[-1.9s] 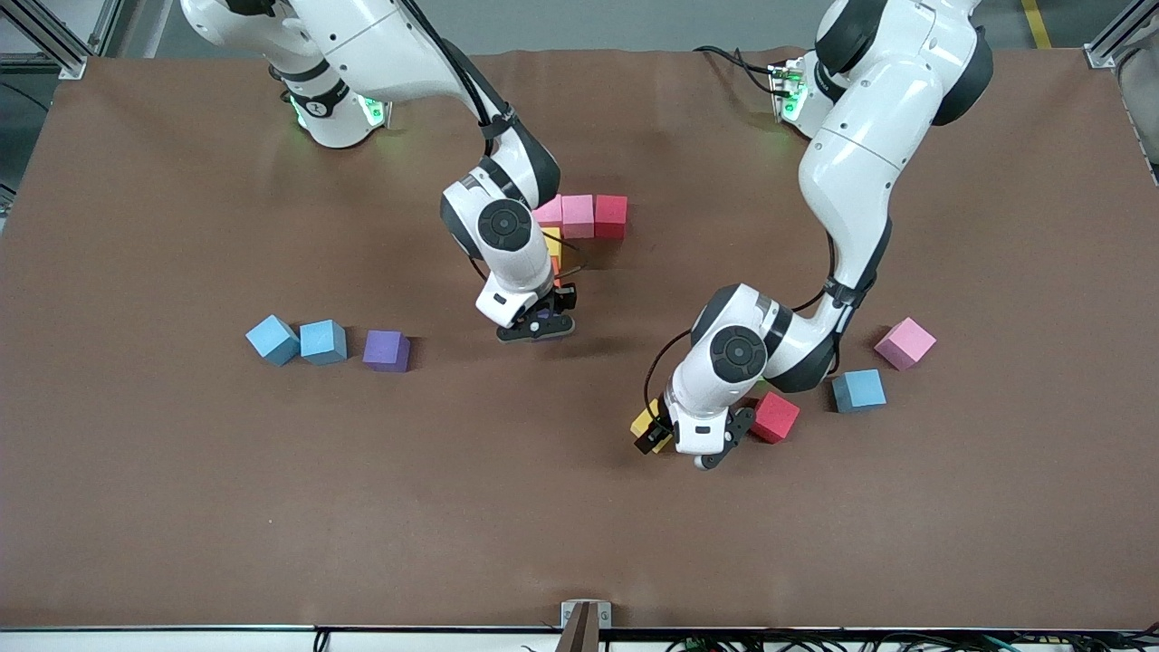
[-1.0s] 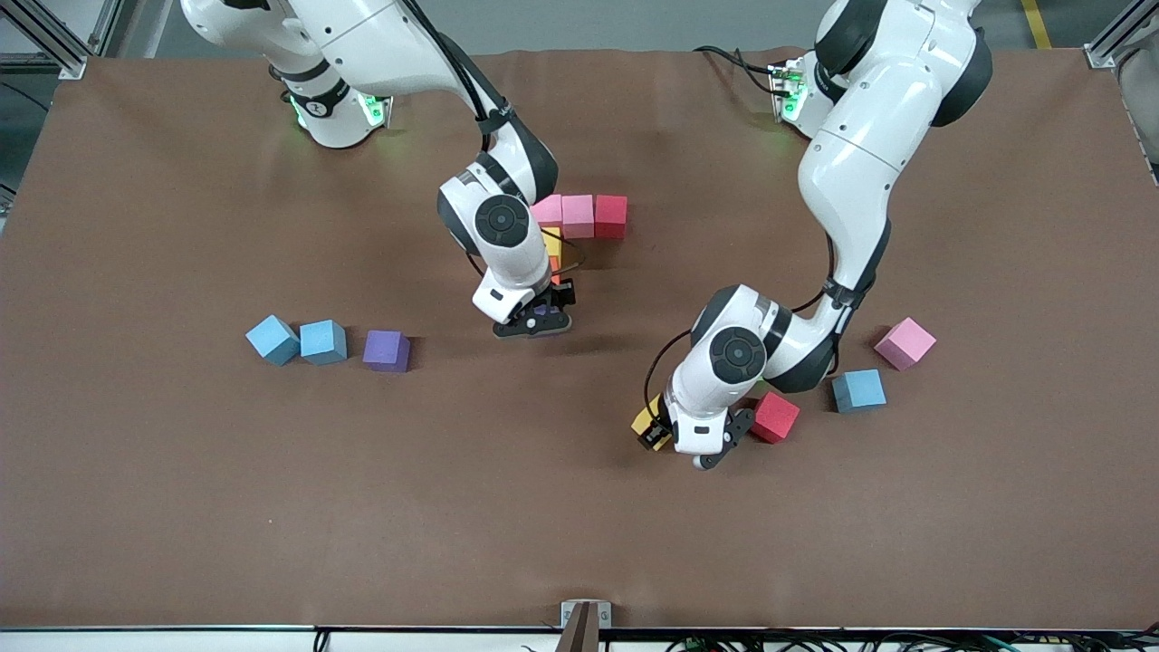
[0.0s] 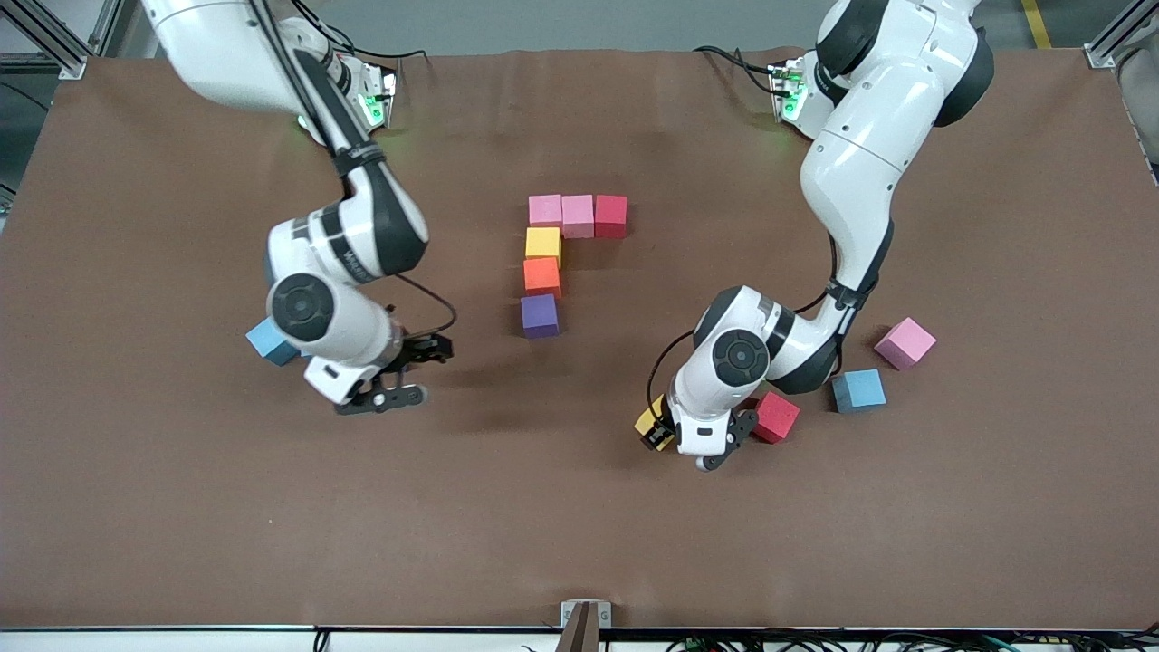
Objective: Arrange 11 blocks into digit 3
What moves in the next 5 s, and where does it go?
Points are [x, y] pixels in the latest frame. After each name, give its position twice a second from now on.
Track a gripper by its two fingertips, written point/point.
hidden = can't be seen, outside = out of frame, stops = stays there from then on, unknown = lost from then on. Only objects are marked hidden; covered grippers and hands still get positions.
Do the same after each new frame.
purple cube: hidden [386, 351] [386, 351] [388, 354] [395, 360] [425, 368] [490, 370] [531, 365] [539, 357] stops
yellow cube: [659, 424] [661, 420] [663, 422] [655, 418] [634, 408] [643, 396] [673, 393] [676, 376] [669, 345] [664, 325] [663, 322]
robot's left gripper: [653, 437]/[672, 416] [655, 435]/[672, 413] [659, 438]/[675, 414] [644, 442]/[659, 418] [614, 421]/[625, 393] [649, 416]/[654, 384] [691, 422]/[683, 390] [684, 396]/[678, 363] [680, 361]/[675, 330] [672, 340]/[668, 310] [668, 341]/[665, 310]
robot's right gripper: [389, 366]/[441, 357] [345, 361]/[394, 357] [354, 351]/[401, 347] [358, 357]/[402, 353] [374, 362]/[404, 359] [395, 374]/[426, 369] [478, 368]/[507, 365] [519, 365]/[547, 362] [525, 358]/[553, 356] [528, 351]/[556, 347] [528, 350]/[555, 344]

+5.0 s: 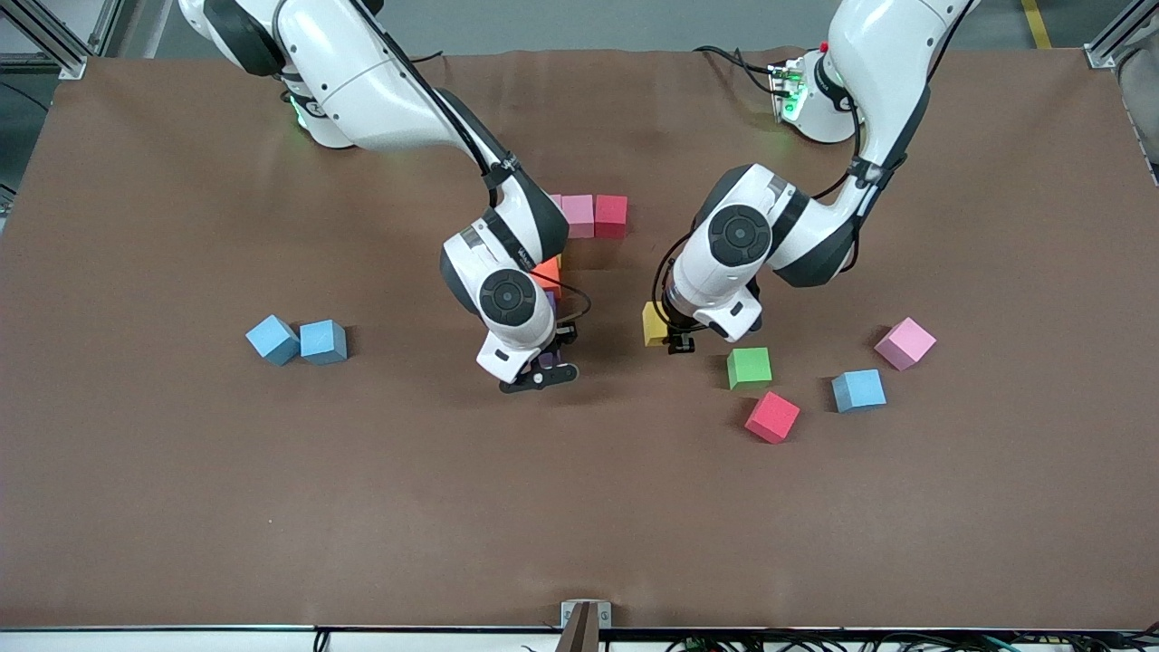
yellow cube: [663, 322] [658, 320] [634, 308] [615, 300] [610, 299] [602, 293] [594, 287] [592, 286] [591, 286] [586, 285] [582, 283]
robot's left gripper: [668, 341]/[665, 310] [664, 337]/[661, 307] [641, 328]/[638, 299] [615, 314]/[612, 286] [611, 312]/[608, 285] [605, 307]/[602, 281] [596, 300]/[592, 274] [596, 300]/[593, 274] [594, 302]/[592, 276] [589, 300]/[587, 274] [586, 297]/[584, 271]
robot's right gripper: [527, 350]/[555, 344] [522, 355]/[549, 349] [522, 355]/[550, 349] [523, 353]/[551, 347] [524, 353]/[551, 346] [524, 352]/[551, 346] [526, 350]/[553, 344] [526, 349]/[553, 344] [518, 351]/[565, 342] [449, 327]/[505, 321] [312, 219]/[379, 218]

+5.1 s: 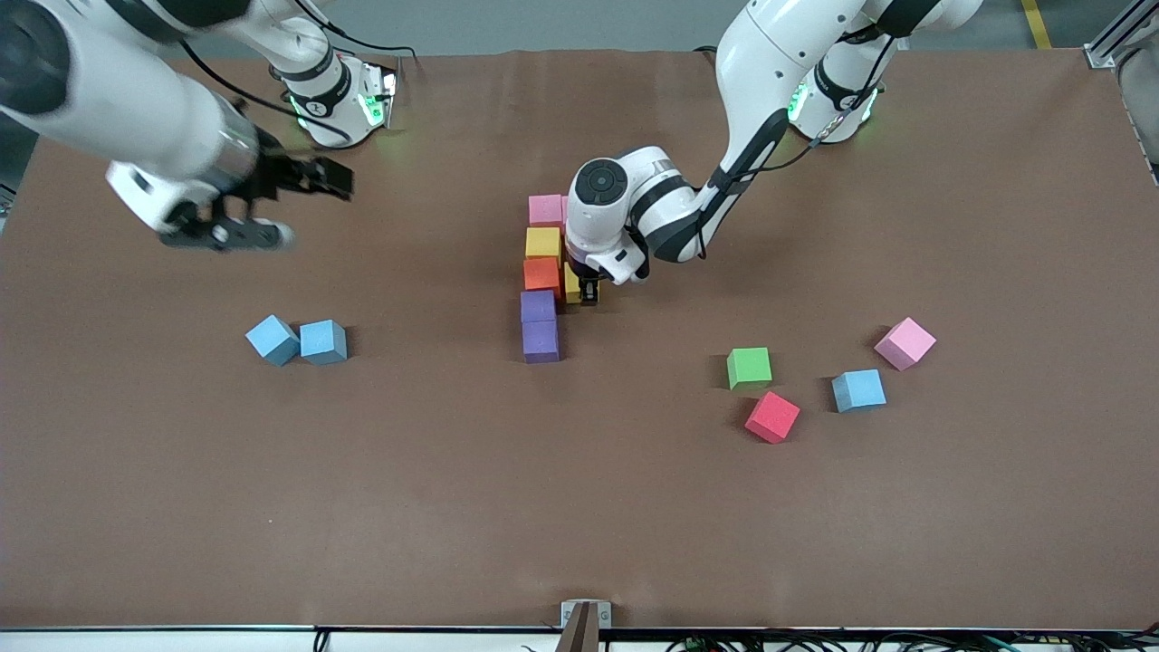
robot's left gripper: [585, 296]/[584, 271] [581, 295]/[579, 270] [579, 293]/[578, 268] [580, 299]/[579, 260] [572, 289]/[571, 247] [616, 310]/[621, 267] [689, 369]/[715, 333] [722, 378]/[766, 354] [738, 373]/[786, 359] [728, 354]/[777, 348] [742, 367]/[790, 359]
robot's right gripper: [280, 192]/[347, 192] [150, 140]/[216, 140] [99, 162]/[168, 161] [72, 180]/[146, 177] [79, 196]/[153, 195] [80, 205]/[153, 204] [69, 203]/[143, 203] [59, 202]/[134, 203] [59, 202]/[133, 203] [46, 204]/[122, 201] [27, 201]/[105, 198]

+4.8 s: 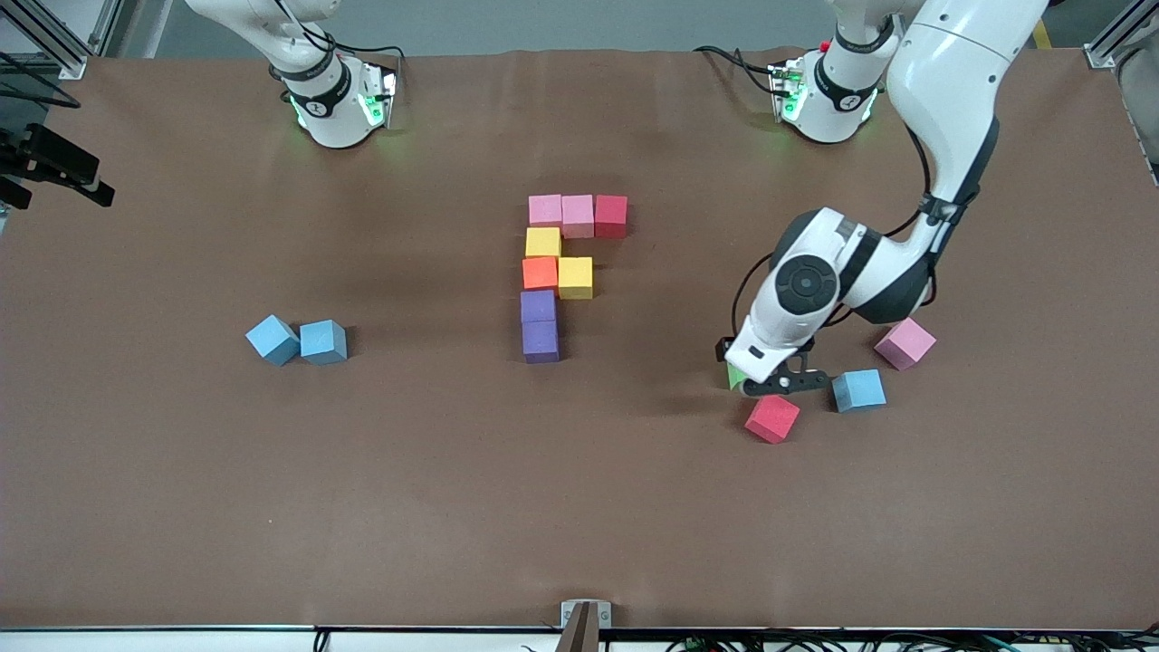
green cube: [750, 368] [750, 368] [747, 368] [743, 368] [742, 368] [725, 365] [664, 342] [627, 312] [626, 296] [621, 284] [619, 283]
robot's left gripper: [734, 358]/[783, 351] [733, 370]/[781, 363] [731, 372]/[779, 365] [722, 370]/[768, 363] [724, 370]/[758, 364] [712, 370]/[740, 361] [654, 346]/[676, 328] [627, 324]/[633, 297] [628, 306]/[628, 279] [622, 298]/[623, 272] [619, 296]/[621, 270]

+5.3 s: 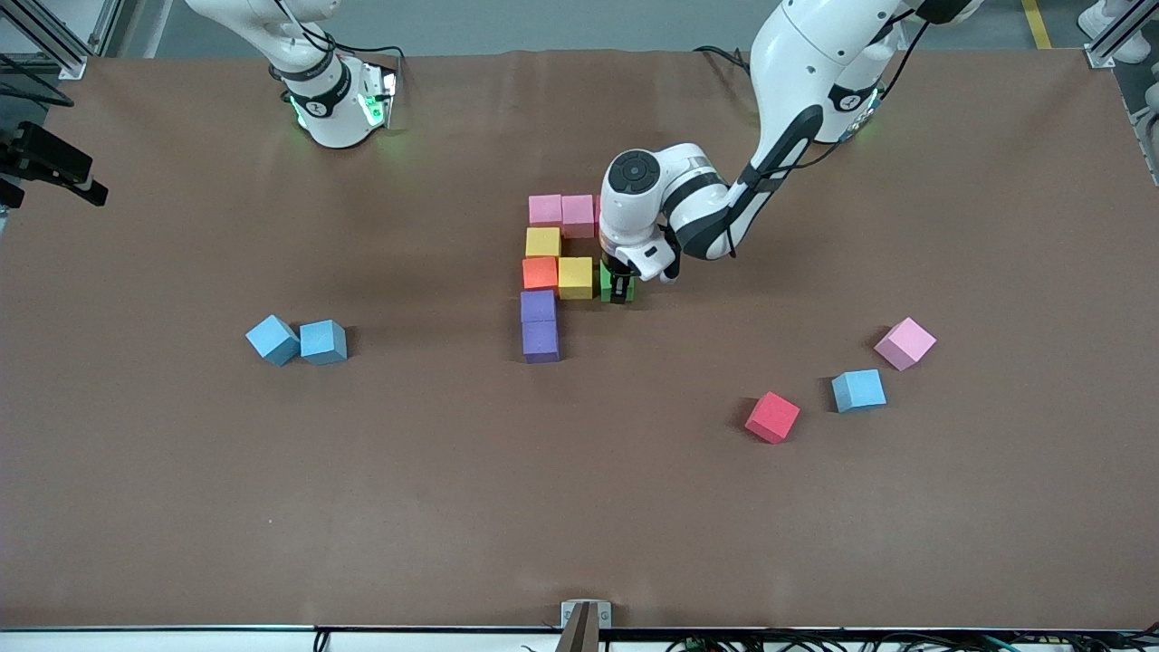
robot's left gripper: [617, 296]/[620, 270] [614, 296]/[617, 270] [612, 296]/[615, 270] [612, 295]/[614, 270] [610, 296]/[613, 271] [608, 297]/[611, 272] [603, 299]/[608, 260] [590, 291]/[597, 251] [597, 293]/[605, 252] [659, 373]/[669, 328] [702, 413]/[715, 363]

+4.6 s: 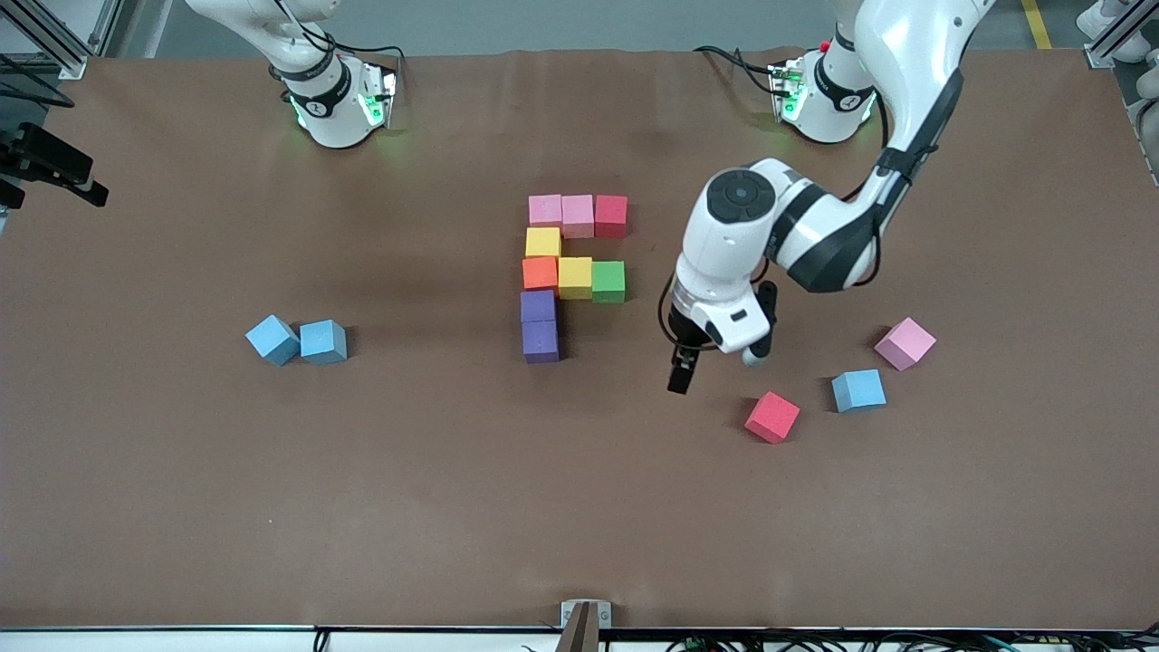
red cube: [771, 417] [771, 417] [771, 417] [771, 417] [771, 417] [770, 417] [742, 411] [666, 379] [605, 348] [581, 339] [576, 340]
robot's left gripper: [675, 389]/[685, 342] [727, 419]/[741, 367] [798, 437]/[820, 388] [802, 437]/[824, 391] [772, 442]/[794, 399] [768, 441]/[789, 400] [747, 428]/[760, 401] [658, 392]/[666, 364] [605, 361]/[607, 333] [586, 347]/[585, 320] [581, 352]/[579, 324]

